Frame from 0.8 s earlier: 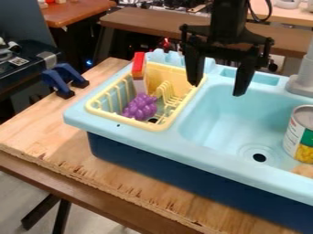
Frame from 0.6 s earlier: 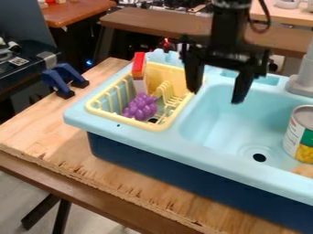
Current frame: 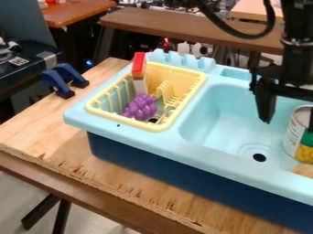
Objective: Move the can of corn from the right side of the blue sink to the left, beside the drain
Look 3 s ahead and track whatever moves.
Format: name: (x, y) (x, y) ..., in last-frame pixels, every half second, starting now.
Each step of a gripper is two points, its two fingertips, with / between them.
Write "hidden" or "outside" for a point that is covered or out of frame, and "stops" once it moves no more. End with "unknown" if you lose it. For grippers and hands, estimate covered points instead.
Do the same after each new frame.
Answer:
can of corn: (303, 135) (303, 135) (304, 135) (303, 135) (303, 136) (288, 138) (254, 133)
black robot gripper: (266, 122)/(311, 133) (282, 111)/(311, 121) (291, 113)/(311, 123) (298, 121)/(311, 131) (299, 124)/(311, 136) (278, 125)/(307, 137) (239, 117)/(276, 131)

